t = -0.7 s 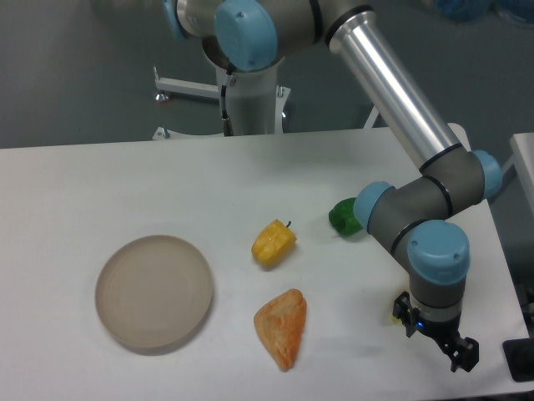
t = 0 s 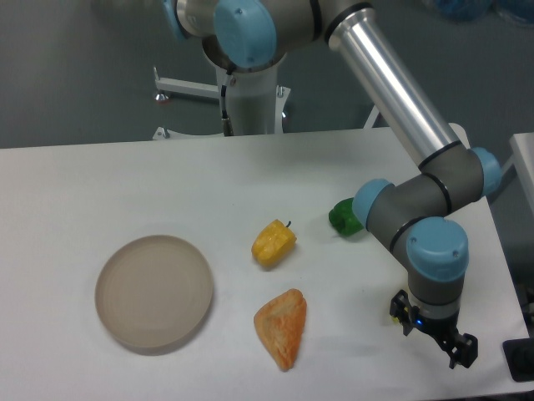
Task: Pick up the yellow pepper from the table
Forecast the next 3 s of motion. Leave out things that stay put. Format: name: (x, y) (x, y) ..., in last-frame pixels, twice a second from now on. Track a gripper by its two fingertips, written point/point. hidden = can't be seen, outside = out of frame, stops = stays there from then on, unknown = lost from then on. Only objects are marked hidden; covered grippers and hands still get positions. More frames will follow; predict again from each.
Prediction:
gripper: (454, 365)/(411, 334) (427, 307)/(385, 278) (348, 244)/(308, 220) (301, 238)/(267, 212) (297, 241)/(265, 215) (290, 245)/(259, 219) (284, 243)/(271, 232)

